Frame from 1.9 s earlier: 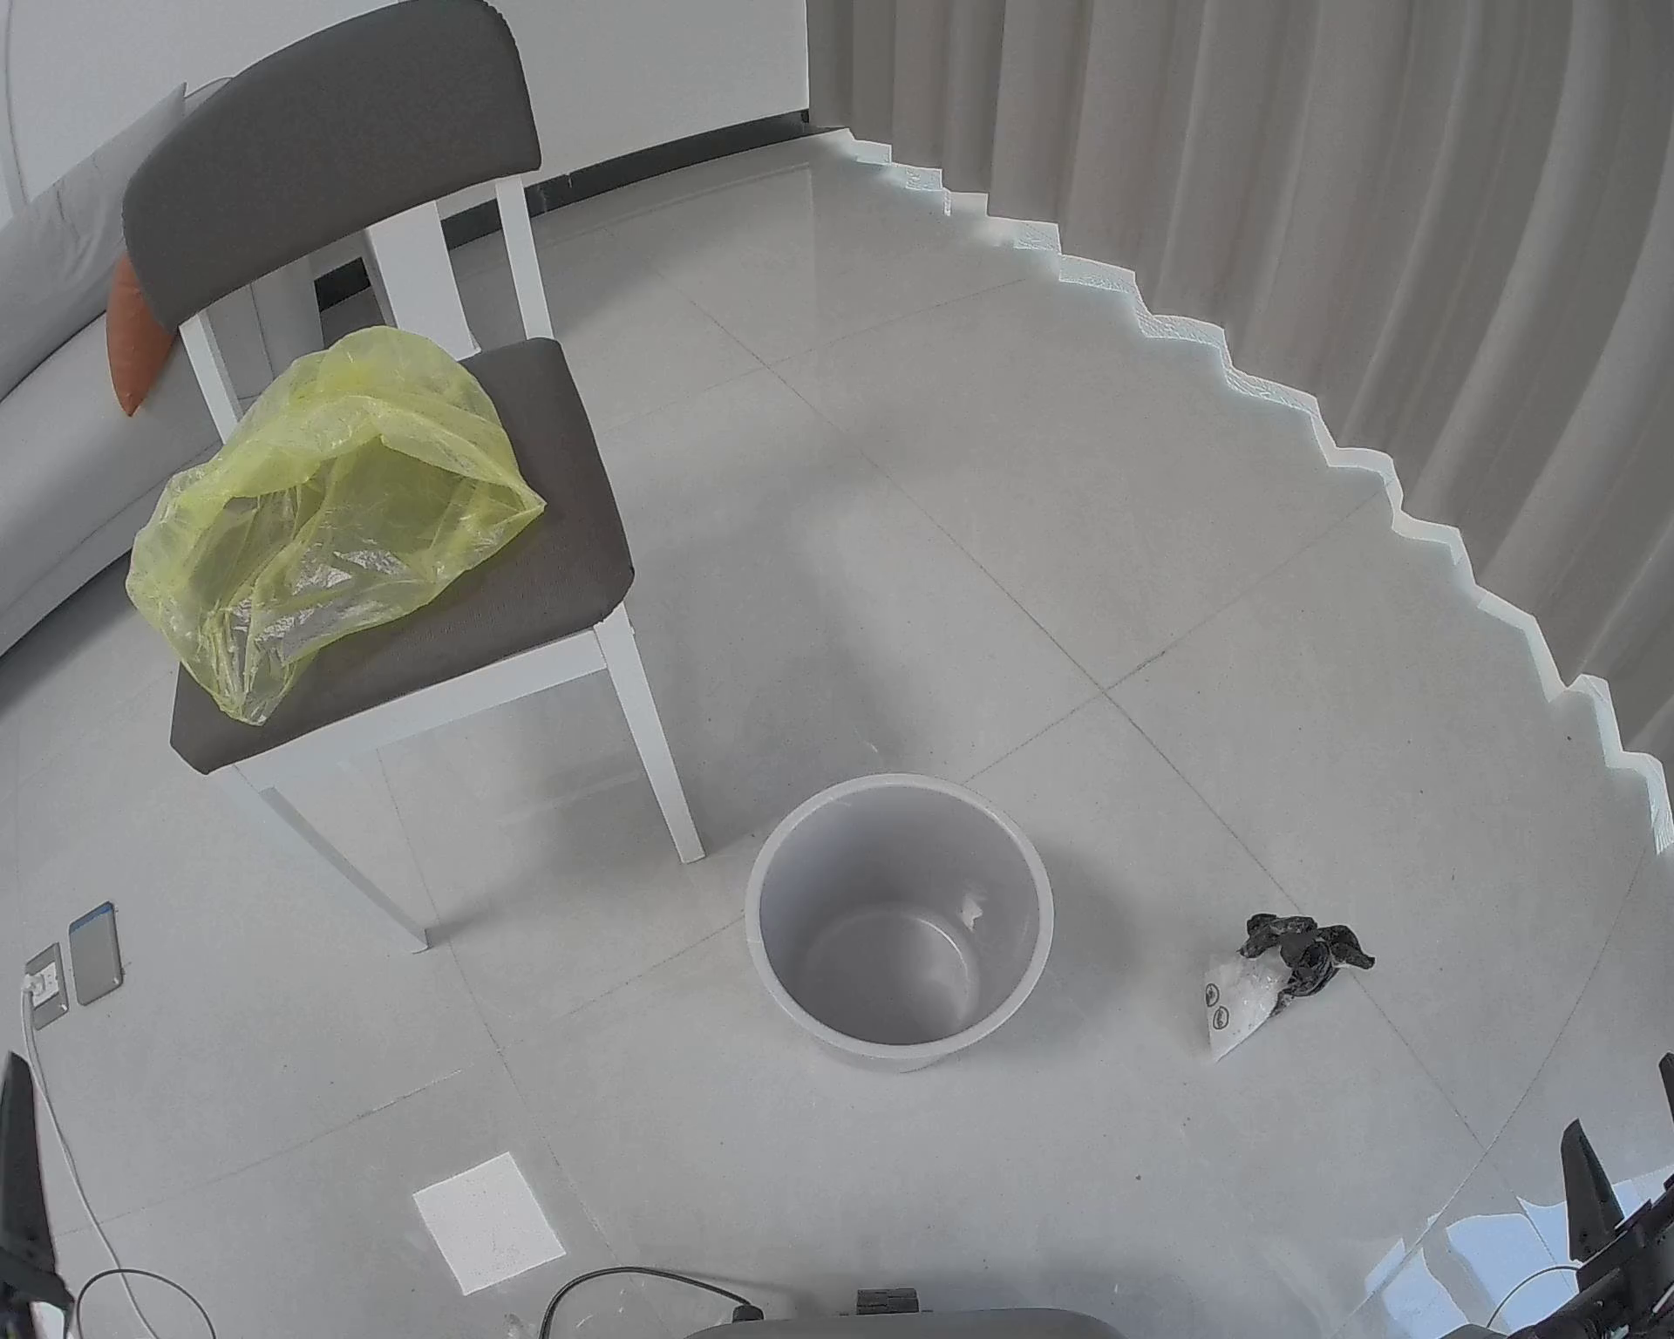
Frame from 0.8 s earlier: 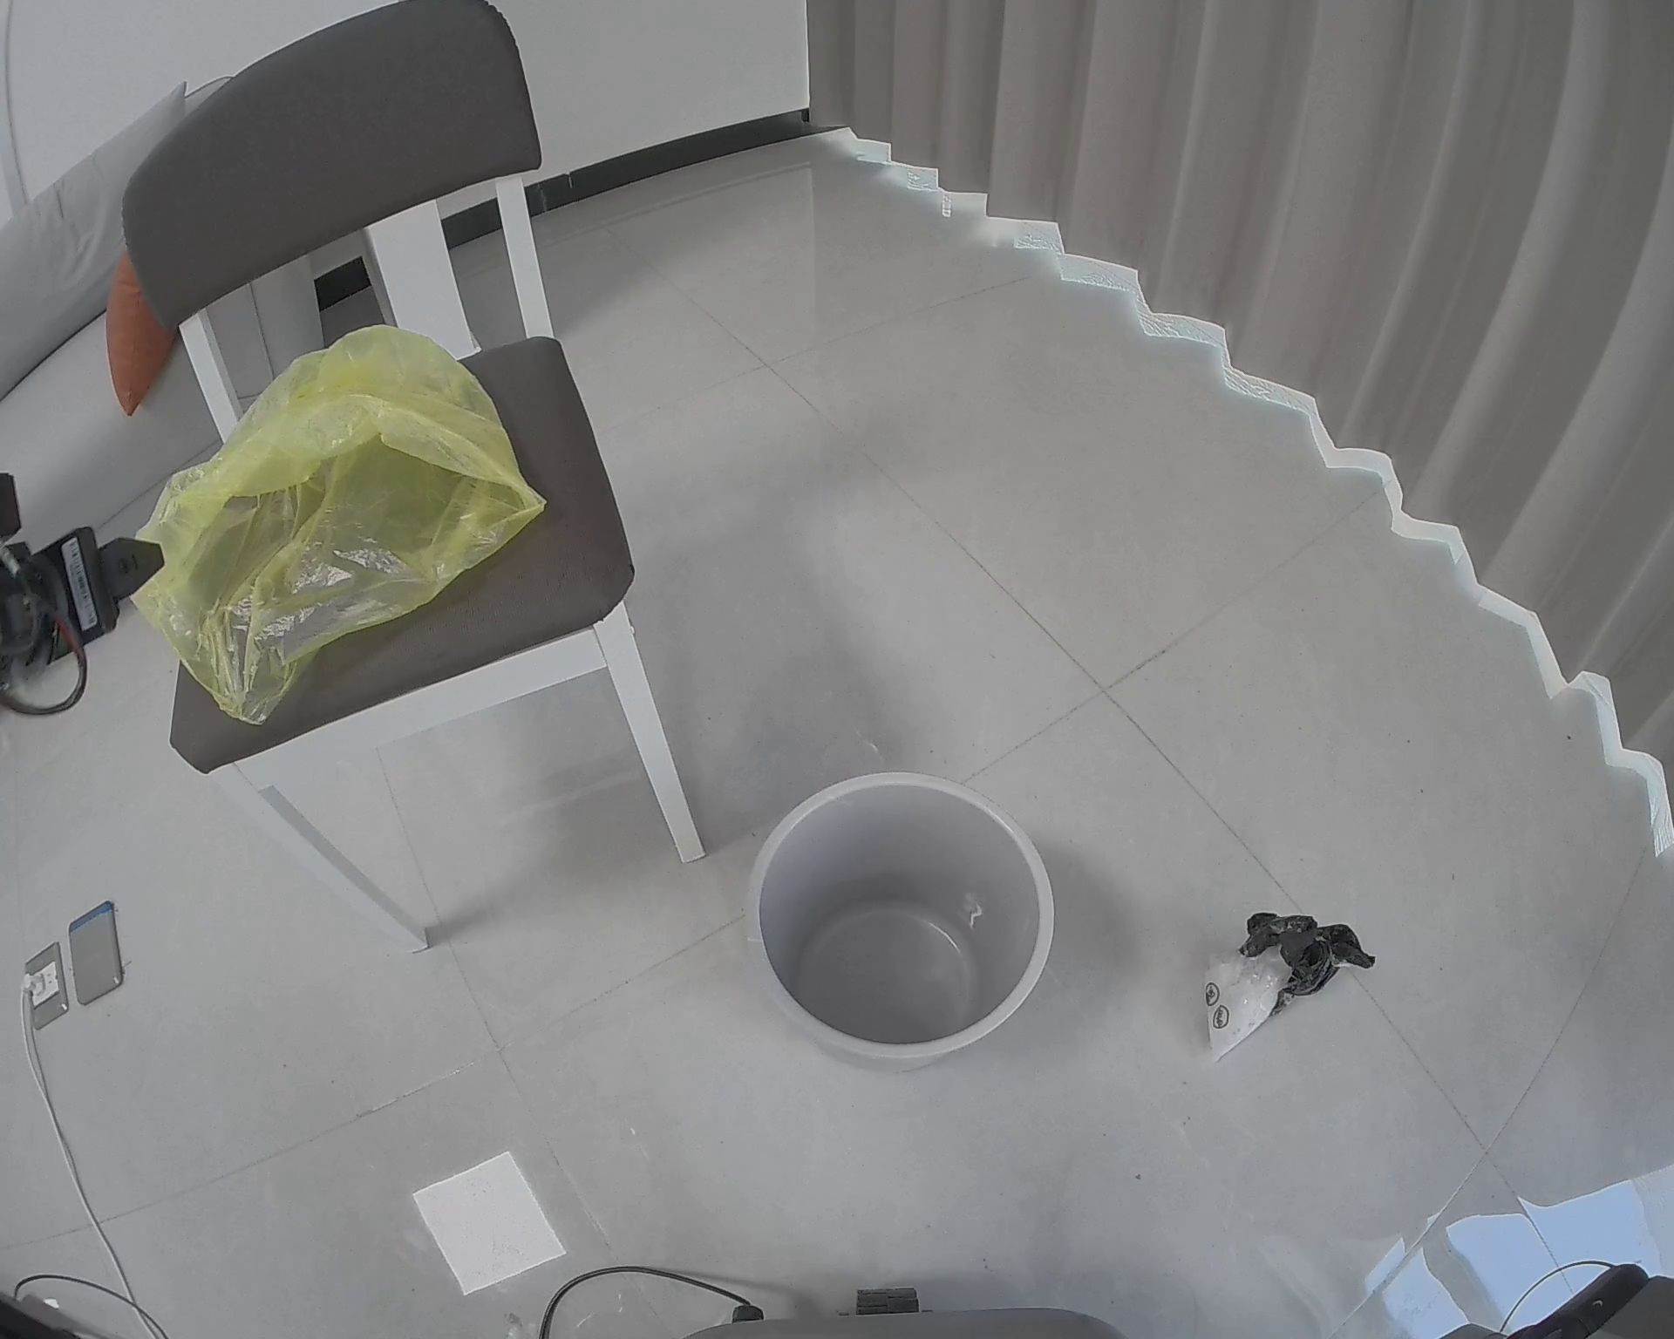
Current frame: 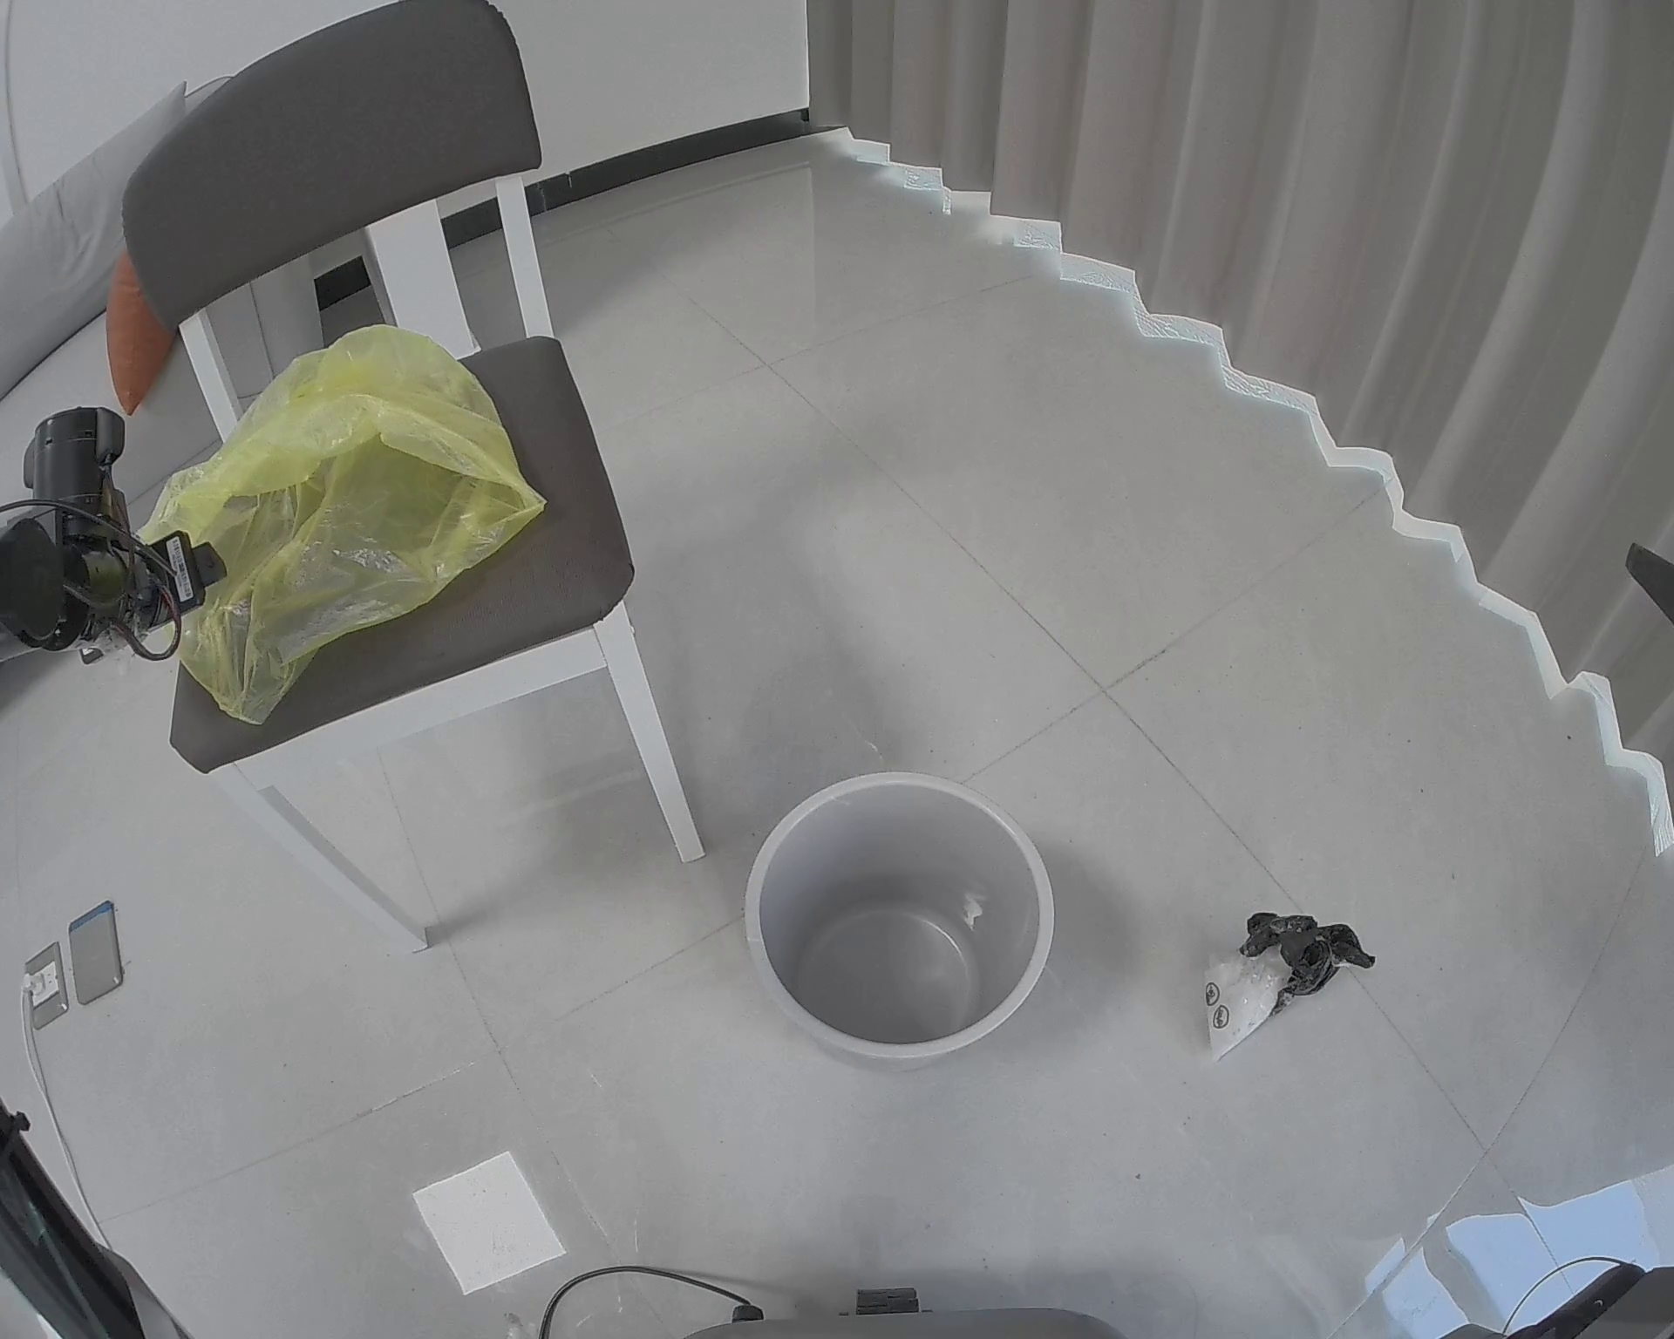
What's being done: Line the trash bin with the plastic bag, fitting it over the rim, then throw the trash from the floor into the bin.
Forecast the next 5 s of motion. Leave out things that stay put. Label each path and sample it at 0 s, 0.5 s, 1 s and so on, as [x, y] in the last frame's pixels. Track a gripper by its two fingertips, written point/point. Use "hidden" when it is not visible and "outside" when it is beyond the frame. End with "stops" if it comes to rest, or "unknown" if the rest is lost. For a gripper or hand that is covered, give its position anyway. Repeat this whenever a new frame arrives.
yellow plastic bag: [332, 513] [341, 506] [350, 498] [378, 457] [437, 462] [534, 530] [734, 453] [823, 520] [838, 587] [865, 571] [885, 586]
robot's left gripper: [128, 630]/[220, 584] [153, 621]/[241, 573] [178, 600]/[183, 597] [213, 439]/[219, 437] [312, 230]/[318, 232] [328, 184]/[332, 193] [511, 169]/[517, 179] [597, 215]/[603, 229] [633, 220]/[640, 233] [626, 155]/[633, 167] [624, 121]/[632, 132]
robot's right gripper: [1637, 549]/outside [1631, 564]/outside [1627, 573]/outside [1612, 591]/[1672, 613] [1550, 652]/[1613, 649] [1437, 695]/[1503, 676] [1364, 573]/[1432, 585] [1287, 442]/[1363, 480] [1188, 631]/[1273, 636] [1196, 753]/[1275, 728] [1230, 735]/[1252, 727]

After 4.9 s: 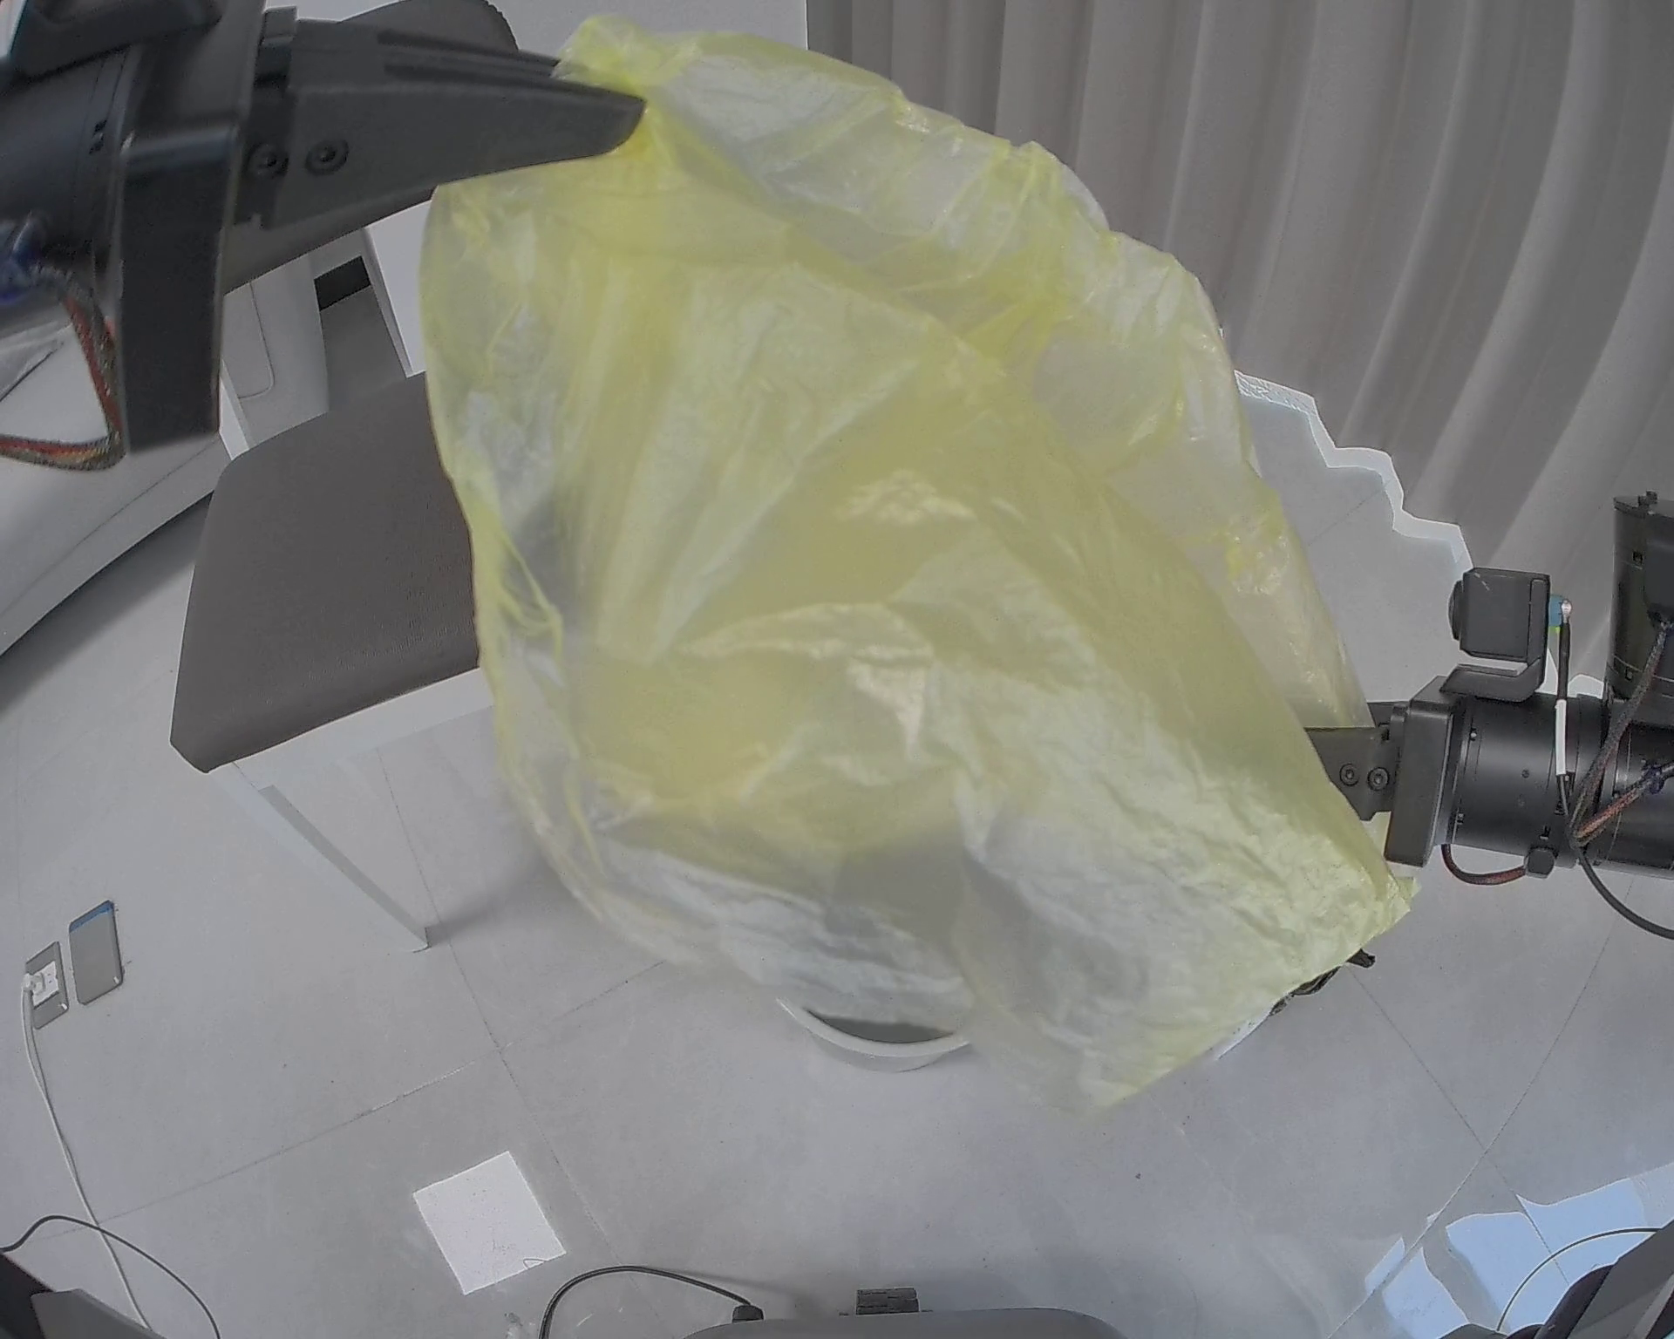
yellow plastic bag: [882, 575] [901, 629] [921, 682] [936, 734] [934, 785] [932, 835] [922, 865] [917, 909] [912, 952] [911, 967] [914, 969]
robot's left gripper: [622, 118]/[629, 129] [663, 115]/[672, 124] [673, 393]/[685, 397] [690, 633]/[700, 634] [742, 728]/[750, 729] [772, 822]/[779, 823] [735, 870]/[741, 871] [729, 882]/[735, 884] [719, 920]/[725, 922] [705, 922]/[711, 924] [719, 972]/[725, 975]
robot's right gripper: [1208, 735]/[1260, 718] [1259, 746]/[1262, 745] [1221, 751]/[1225, 750] [1175, 792]/[1180, 791] [1103, 811]/[1108, 810] [1106, 836]/[1110, 836] [1072, 846]/[1076, 846] [1094, 898]/[1098, 896] [1083, 945]/[1087, 943] [1081, 949]/[1152, 896] [1053, 888]/[1136, 820]

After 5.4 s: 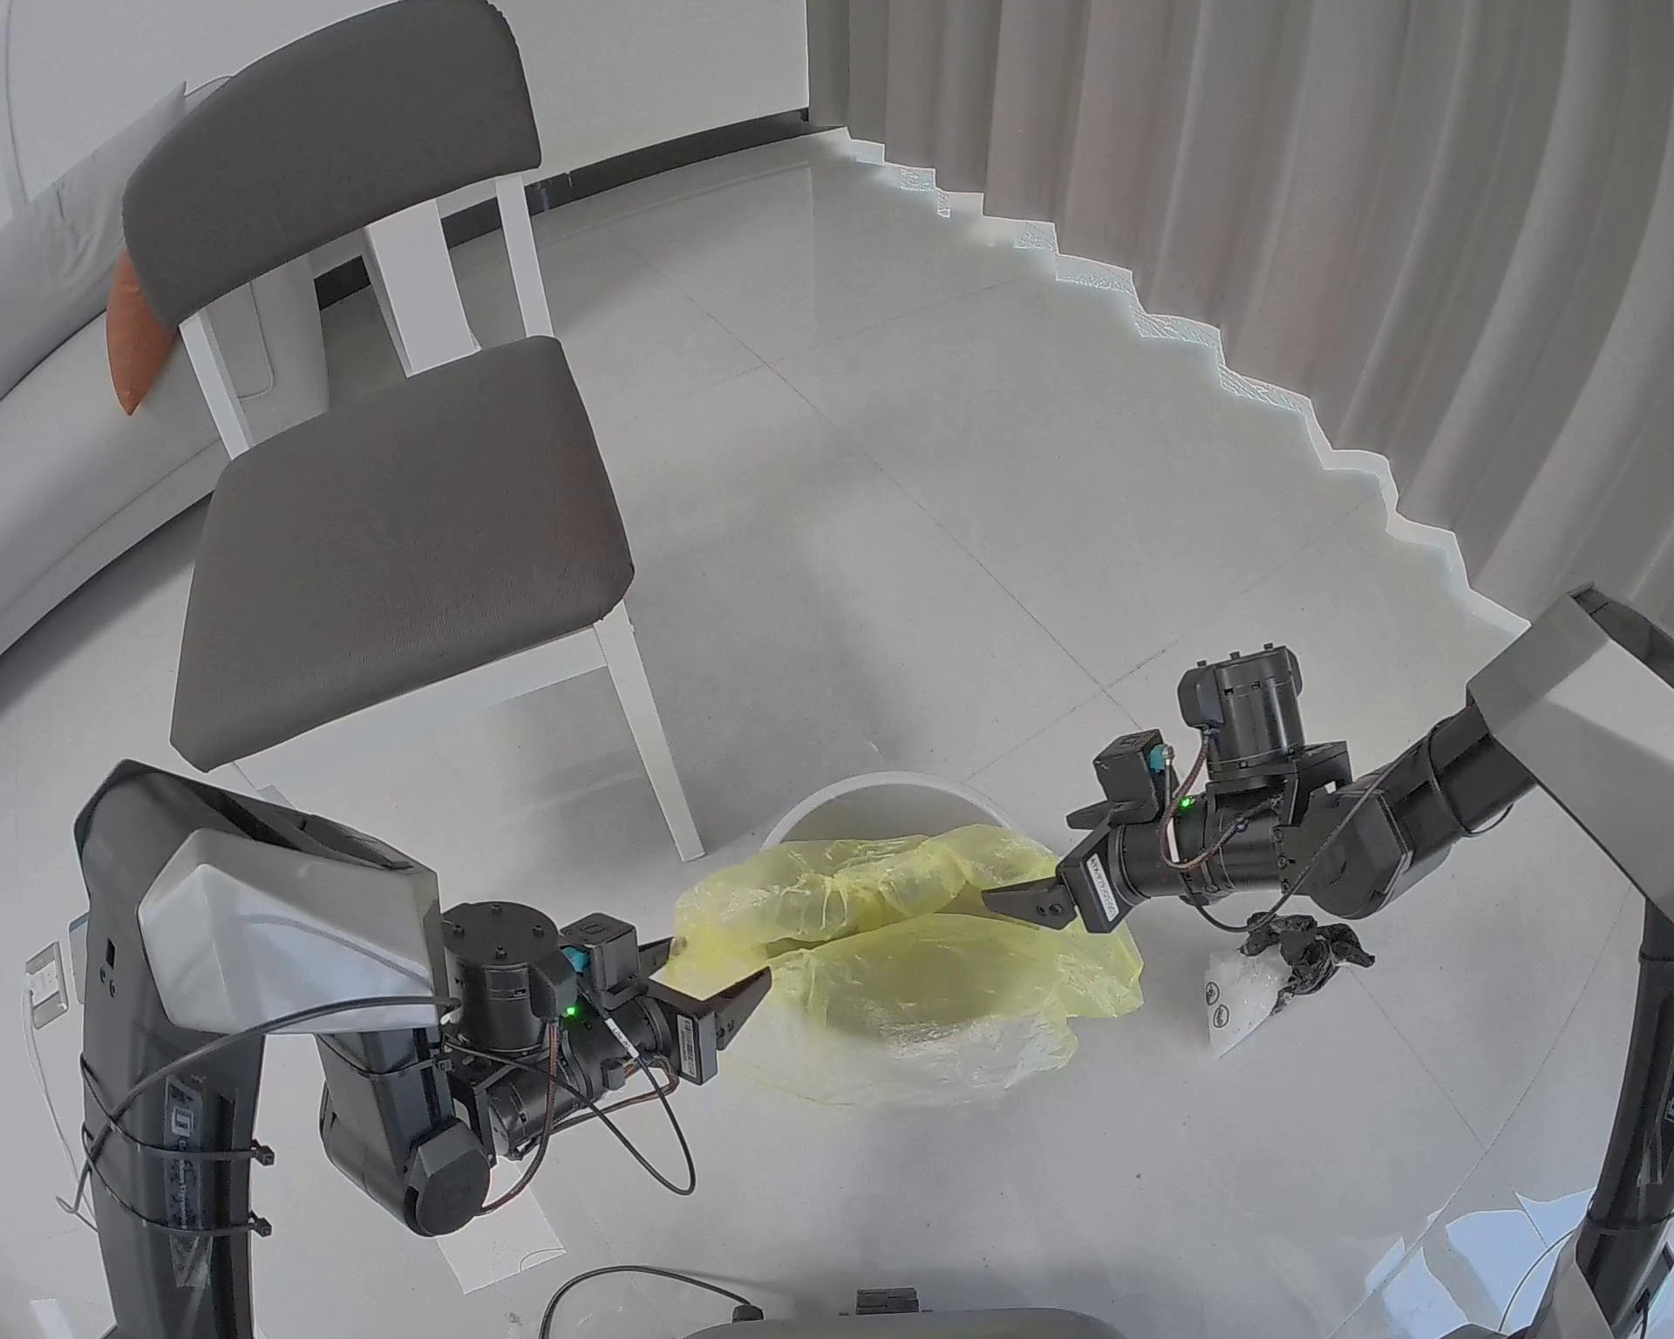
yellow plastic bag: [908, 965] [896, 953] [893, 939] [892, 913] [895, 891] [896, 889] [886, 874] [882, 869] [882, 871] stops
robot's left gripper: [687, 949]/[768, 983] [666, 932]/[780, 979] [660, 929]/[776, 975] [652, 925]/[769, 971] [656, 893]/[774, 927] [658, 919]/[773, 953] [654, 930]/[769, 964] [647, 934]/[762, 969] stops
robot's right gripper: [989, 891]/[1071, 821] [949, 883]/[1030, 816] [972, 867]/[979, 862] [974, 775]/[978, 771] [979, 752]/[983, 750] [1000, 818]/[1003, 815] [977, 824]/[1052, 770] [974, 834]/[1054, 771] [925, 909]/[1005, 830] [917, 927]/[987, 854] [955, 963]/[958, 959]

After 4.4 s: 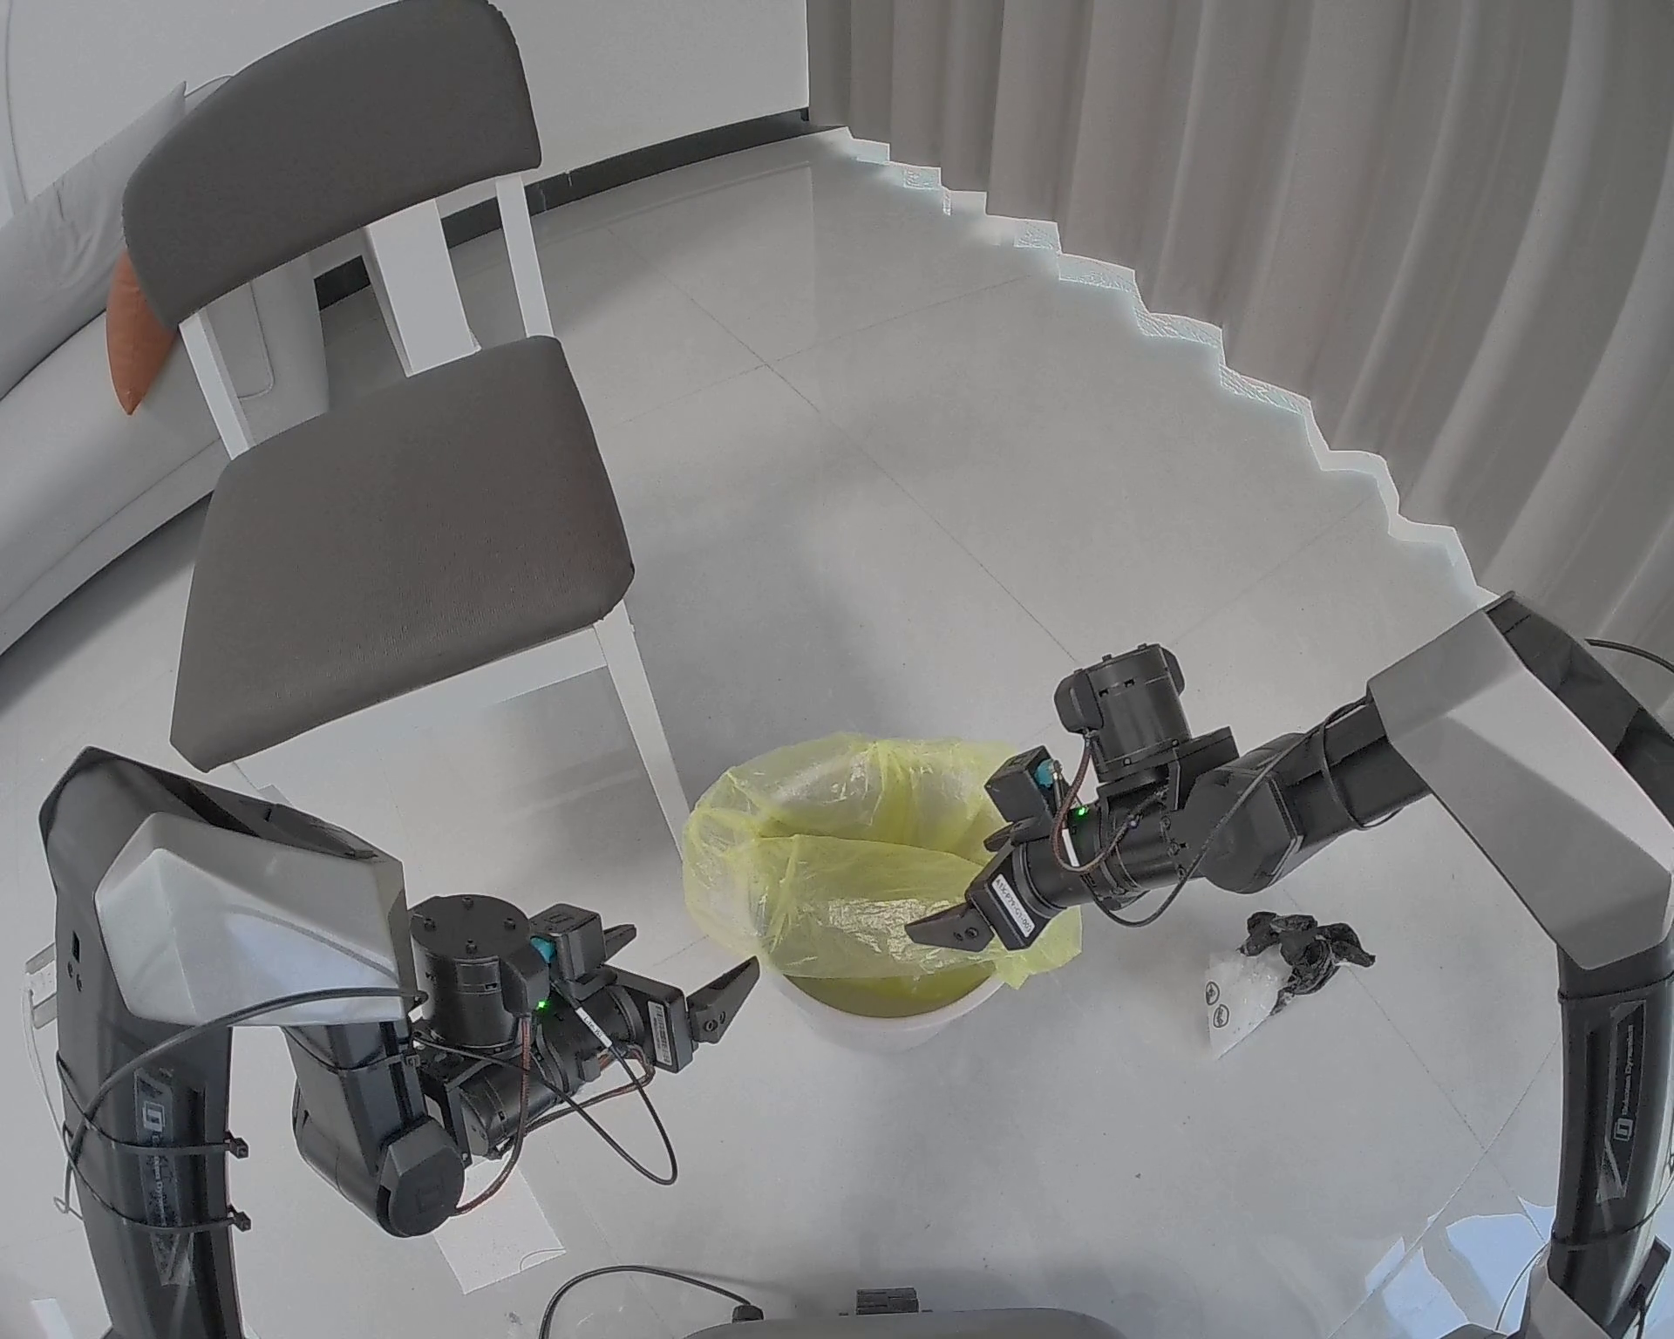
yellow plastic bag: [882, 871] [877, 881] [873, 893] [869, 912] [870, 920] [866, 915] [874, 911] stops
robot's left gripper: [637, 936]/[754, 972] [637, 937]/[754, 973] [636, 942]/[752, 978] [632, 936]/[748, 971] [624, 929]/[739, 960] [606, 895]/[723, 925] [599, 894]/[715, 923] [601, 904]/[716, 933] [584, 904]/[698, 931] [564, 915]/[679, 941] [564, 921]/[679, 947]
robot's right gripper: [913, 925]/[989, 846] [955, 939]/[958, 935] [918, 1026]/[922, 1022] [905, 1079]/[908, 1074] [900, 1089]/[903, 1085] [897, 1077]/[900, 1073] [888, 1134]/[959, 1046] [936, 1119]/[1014, 1020] [1002, 930]/[1099, 841] [986, 880]/[1080, 807] [1030, 887]/[1068, 858]

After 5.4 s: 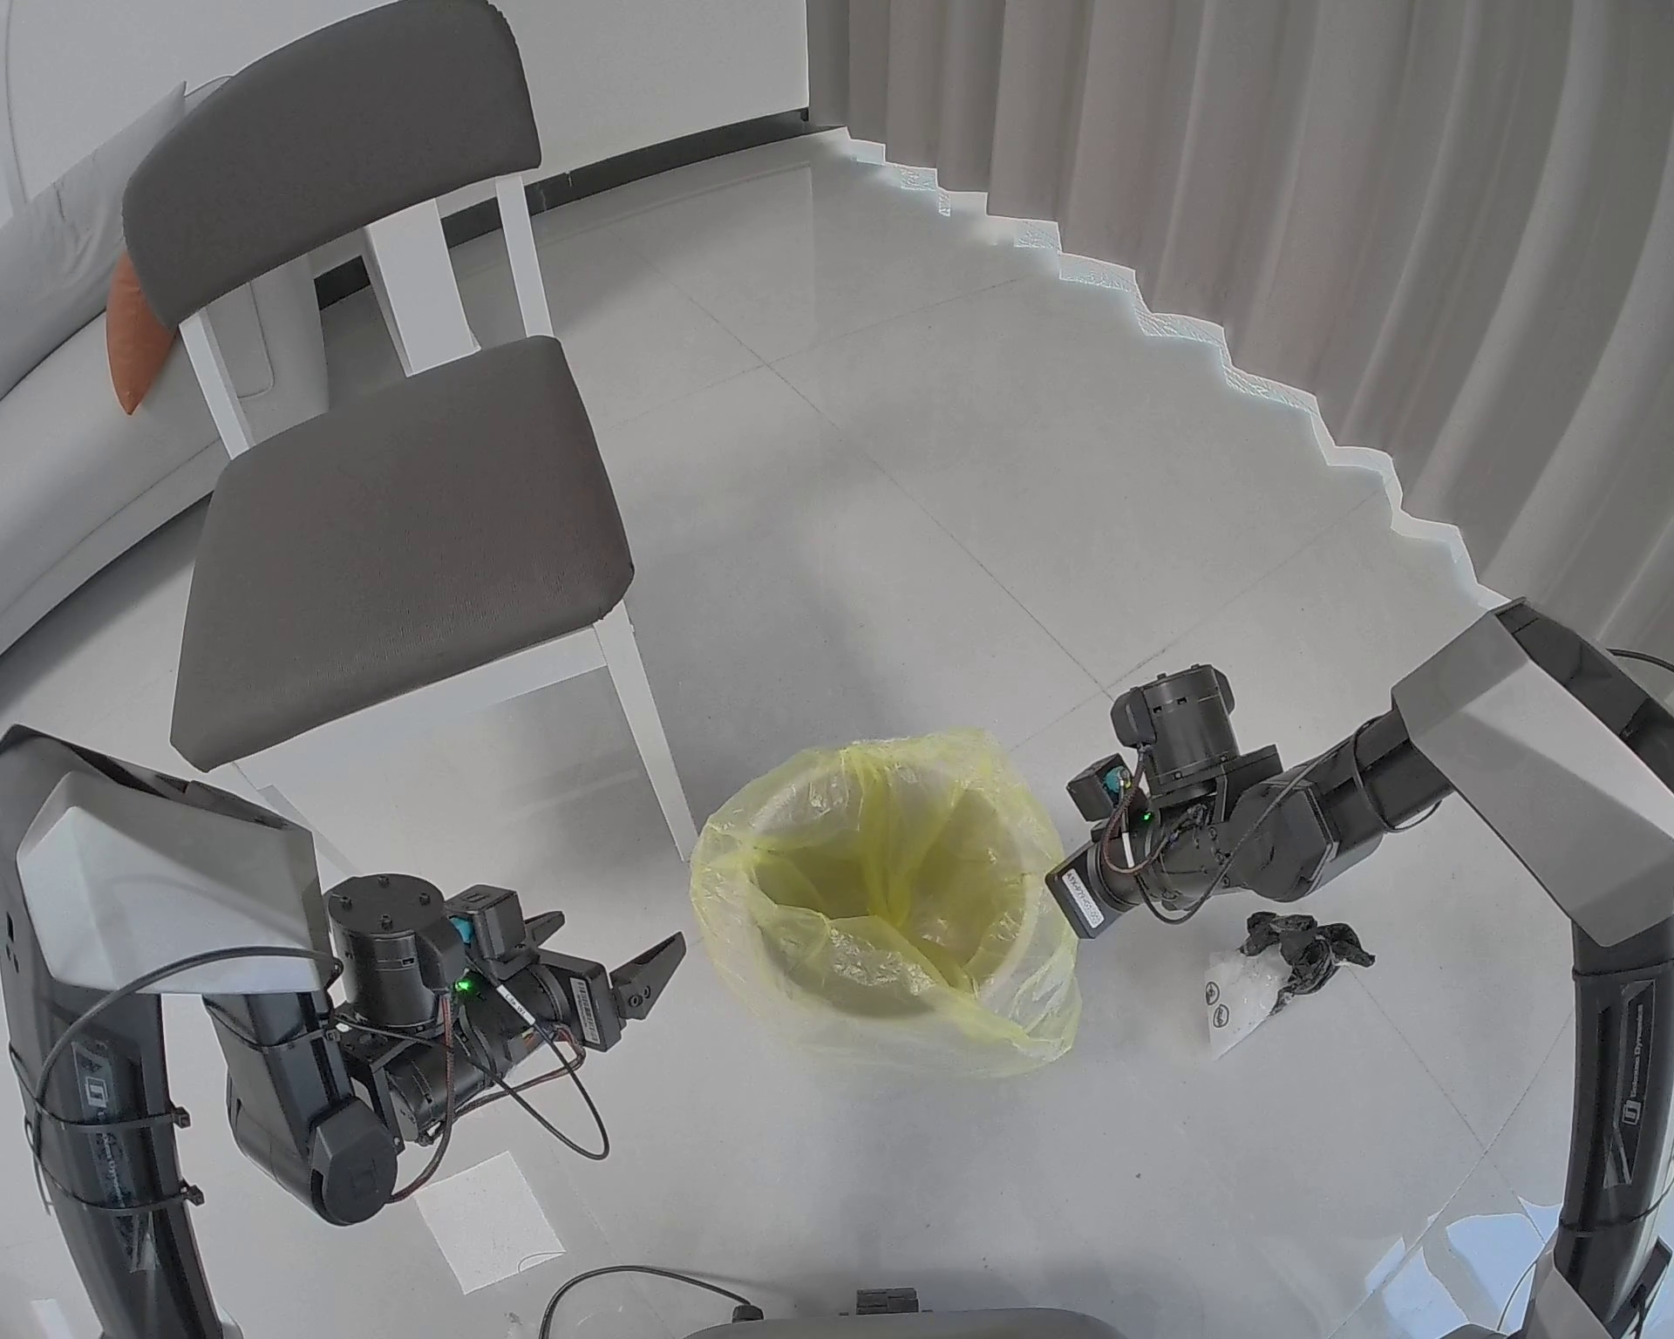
robot's left gripper: [566, 923]/[680, 949] [576, 928]/[691, 955] [606, 922]/[720, 951] [608, 924]/[724, 953] [605, 920]/[722, 948] [564, 926]/[683, 953] [538, 919]/[657, 944] [523, 924]/[643, 949] stops
robot's right gripper: [1060, 872]/[1065, 869] [1050, 911]/[1054, 907] [1039, 933]/[1044, 930] [1014, 978]/[1090, 915] [1026, 941]/[1117, 863] [870, 973]/[963, 874] [803, 1005]/[891, 906] [830, 977]/[842, 963] [787, 1018]/[791, 1013] [762, 1036]/[766, 1031] [752, 1056]/[773, 1029]

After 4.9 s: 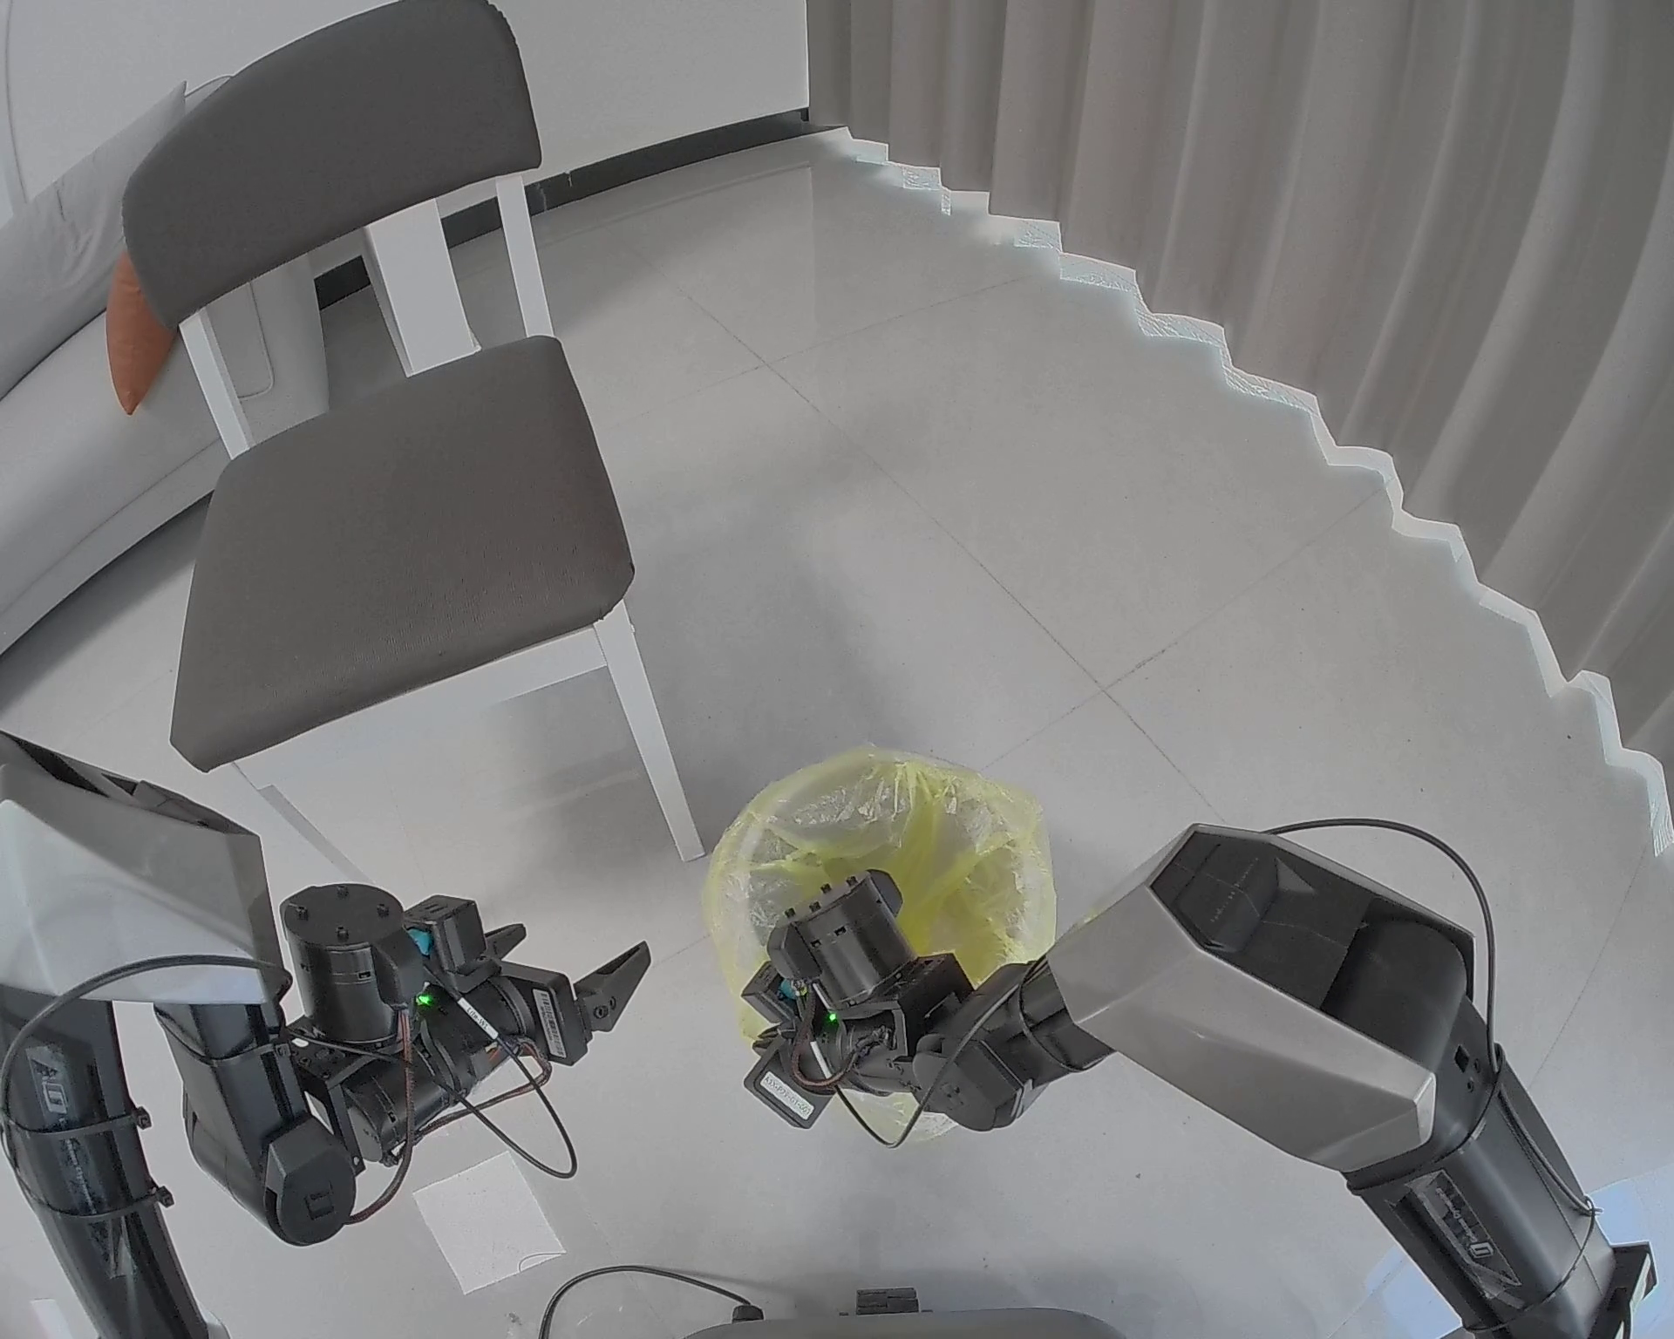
yellow plastic bag: [882, 936] [888, 914] stops
robot's left gripper: [527, 936]/[645, 959] [528, 937]/[646, 960] [546, 925]/[663, 947] [586, 867]/[701, 883] [646, 868]/[757, 886] [646, 887]/[754, 902] [636, 900]/[740, 912] [655, 906]/[757, 919] [641, 914]/[744, 927] stops
robot's right gripper: [760, 1044]/[764, 1038] [742, 1091]/[820, 993] [760, 1057]/[853, 954] [826, 955]/[937, 853] [983, 878]/[1103, 779] [1011, 861]/[1131, 765] [1033, 854]/[1152, 765] [1059, 857]/[1173, 776] [1043, 813]/[1152, 747] [1038, 773]/[1134, 716] [1051, 804]/[1142, 749]

